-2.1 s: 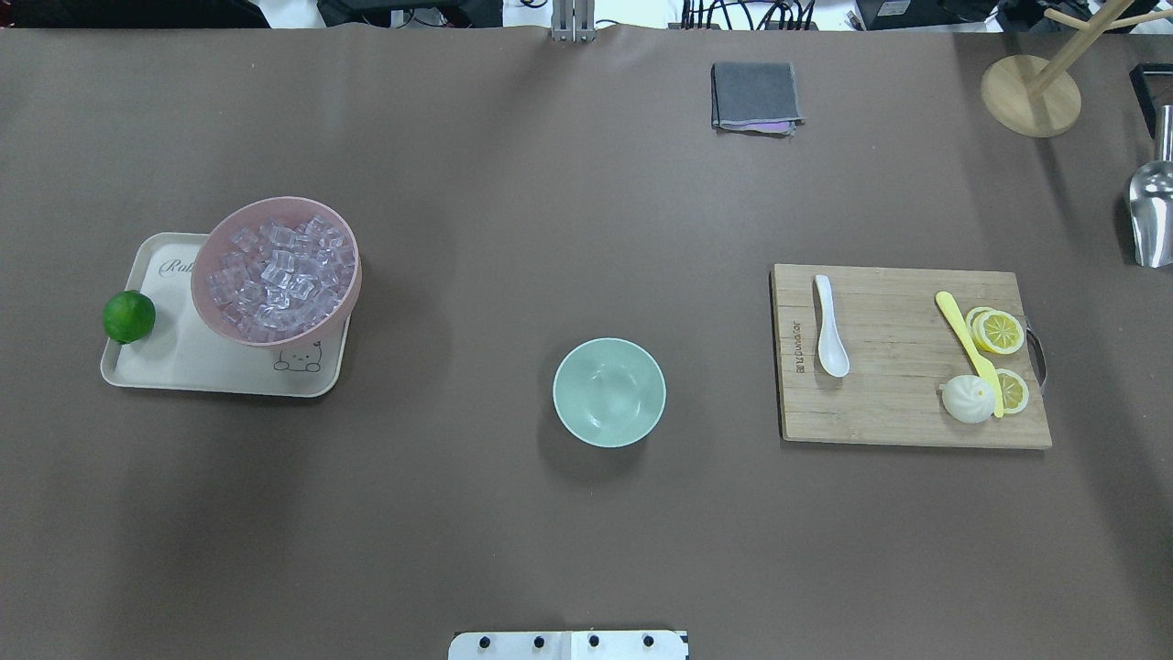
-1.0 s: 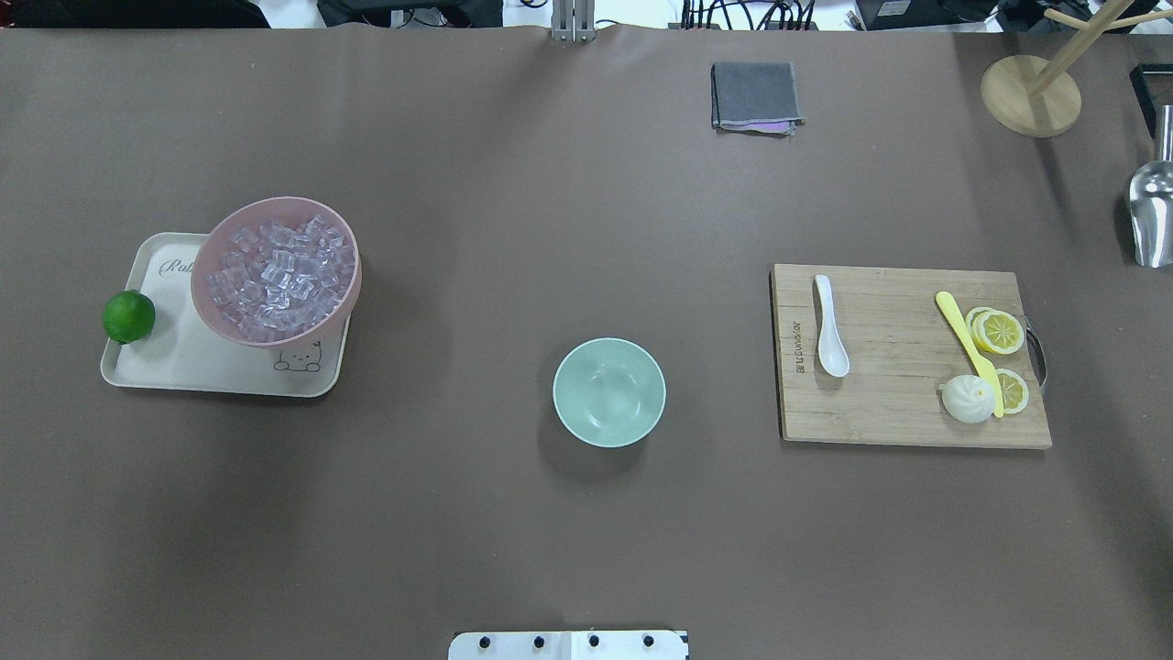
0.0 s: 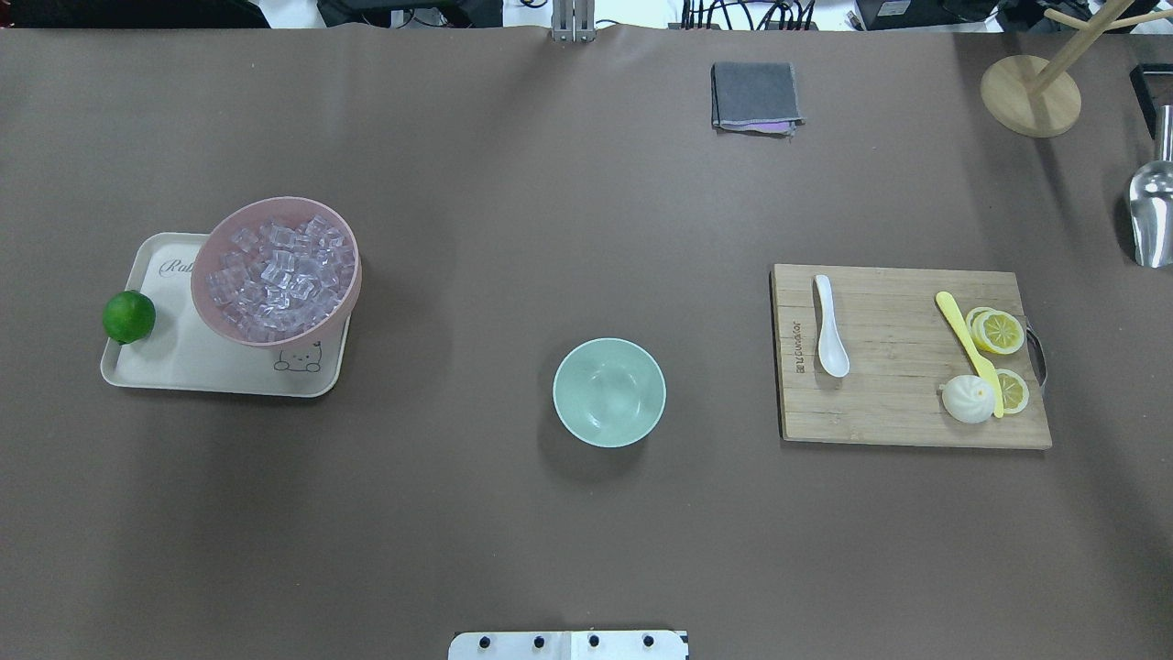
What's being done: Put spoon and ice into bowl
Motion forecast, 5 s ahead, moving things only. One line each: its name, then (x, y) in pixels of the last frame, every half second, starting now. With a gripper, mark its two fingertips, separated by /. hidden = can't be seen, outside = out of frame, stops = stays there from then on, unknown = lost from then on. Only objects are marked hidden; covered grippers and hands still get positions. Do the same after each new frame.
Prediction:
robot's left gripper: outside outside outside/(35, 154) (120, 181)/(181, 194) (217, 224)/(277, 243) (250, 250)/(301, 270) (259, 264)/(304, 282) (268, 275)/(298, 287) (293, 277)/(293, 277) (289, 270)/(301, 276) (225, 250)/(274, 281)
robot's right gripper: outside outside (1142, 208)/outside (981, 217)/(1064, 214) (902, 249)/(982, 247) (865, 284)/(944, 283) (849, 307)/(926, 306) (843, 309)/(918, 308) stops

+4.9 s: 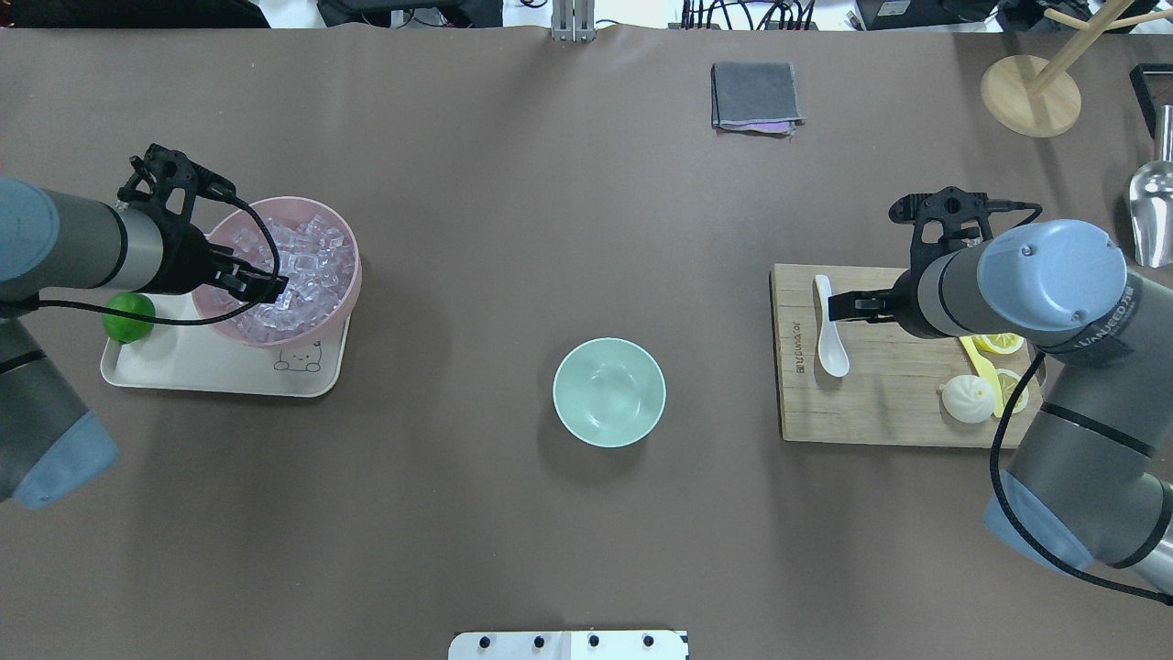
pink bowl of ice: (277, 273) (277, 273) (277, 273) (277, 273) (277, 273) (277, 273) (267, 276) (261, 267) (255, 257) (249, 247) (249, 247)
clear ice cube: (277, 312) (277, 312) (277, 312) (277, 312) (277, 312) (277, 312) (267, 317) hidden hidden hidden (251, 292)
robot's left gripper: (241, 259)/(283, 282) (217, 234)/(258, 288) (221, 233)/(247, 296) (208, 233)/(228, 297) (206, 234)/(226, 300) (222, 248)/(239, 312) (230, 267)/(244, 326) (230, 269)/(243, 326) (238, 270)/(248, 313) (247, 283)/(250, 291) (238, 270)/(238, 271)

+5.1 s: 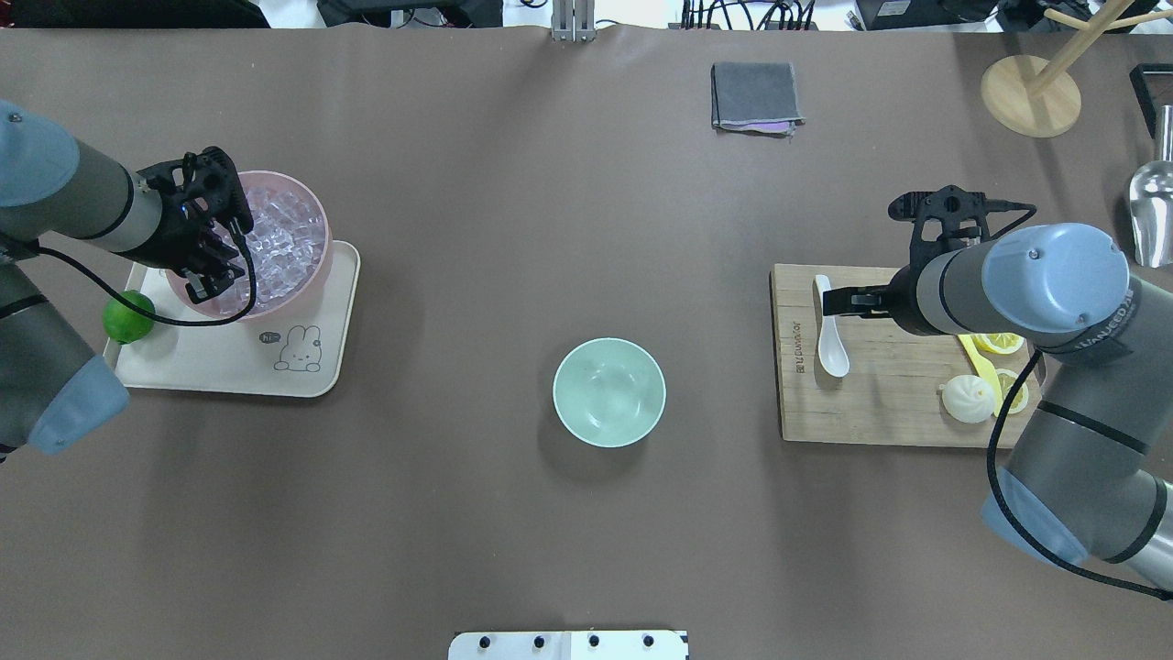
robot's left gripper: (235, 262)/(237, 270) (207, 244)/(254, 290) (211, 268)/(272, 292) (218, 273)/(276, 296) (216, 274)/(271, 300) (219, 276)/(268, 301) (220, 276)/(268, 301) (219, 274)/(268, 299) (216, 271)/(263, 295) stops

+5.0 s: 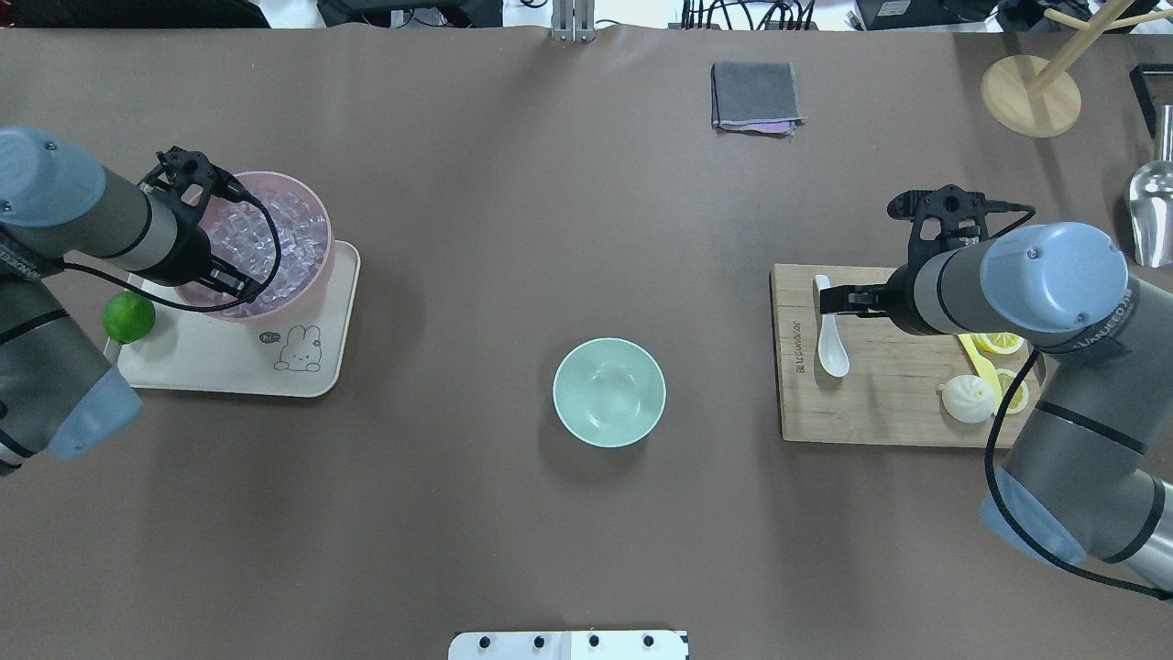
clear ice cube: (247, 293) (245, 290) (250, 268) (290, 236) (412, 266) (526, 337) (596, 392) (613, 391) stops
robot's left gripper: (221, 275)/(257, 295) (233, 279)/(251, 289) (226, 257)/(245, 267) (269, 219)/(290, 224) (413, 256)/(436, 256) (515, 333)/(538, 334) (562, 381)/(585, 382) (583, 375)/(605, 375) (579, 374)/(623, 374) (493, 306)/(564, 308) (229, 164)/(302, 180)
robot's right gripper: (833, 306)/(904, 308) (833, 306)/(904, 307) (832, 306)/(903, 307) (830, 306)/(900, 306) (828, 306)/(898, 306) (828, 305)/(897, 306) (825, 305)/(895, 306) (823, 305)/(892, 306) (820, 305)/(889, 306) (810, 302)/(878, 302) (811, 303)/(875, 304)

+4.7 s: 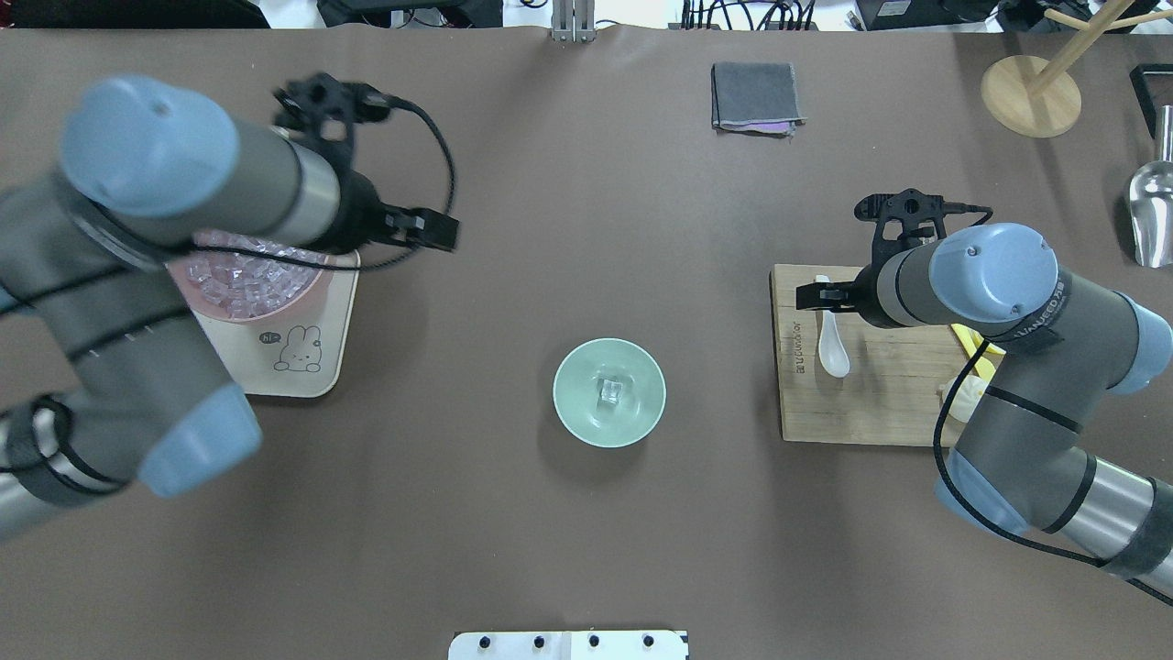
white soup spoon: (830, 330) (830, 330) (830, 330) (822, 325) (789, 321) (706, 326) hidden hidden (623, 387) stops
robot's left gripper: (383, 238)/(457, 246) (133, 132)/(207, 153) (92, 124)/(165, 148) (90, 127)/(163, 151) (91, 128)/(164, 152) (91, 130)/(164, 154) (56, 120)/(125, 152) (34, 119)/(103, 152) outside/(57, 138) outside outside
robot's right gripper: (810, 302)/(877, 303) (810, 307)/(868, 308) (818, 313)/(850, 313) (824, 315)/(836, 315) (792, 299)/(803, 300) (718, 304)/(728, 310) (647, 342)/(656, 349) (638, 343)/(653, 354) (635, 283)/(697, 317) (722, 217)/(798, 237) (861, 175)/(945, 175)

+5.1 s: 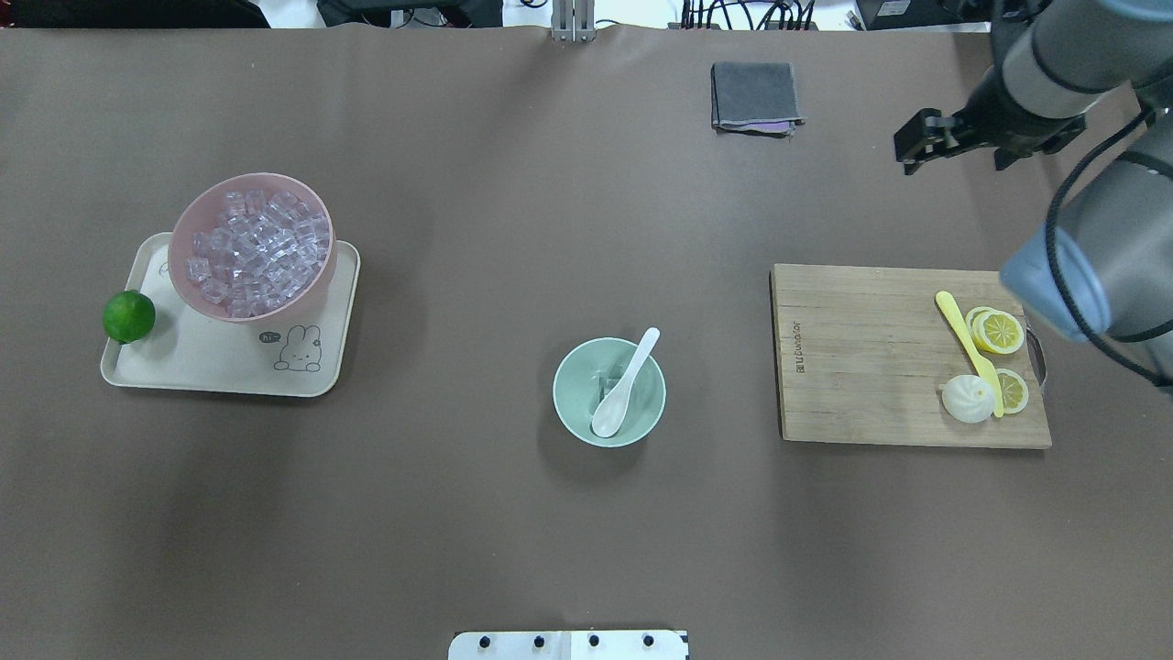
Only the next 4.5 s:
robot's right gripper: (913, 169)/(997, 163) (1126, 203)/outside outside outside outside outside stops

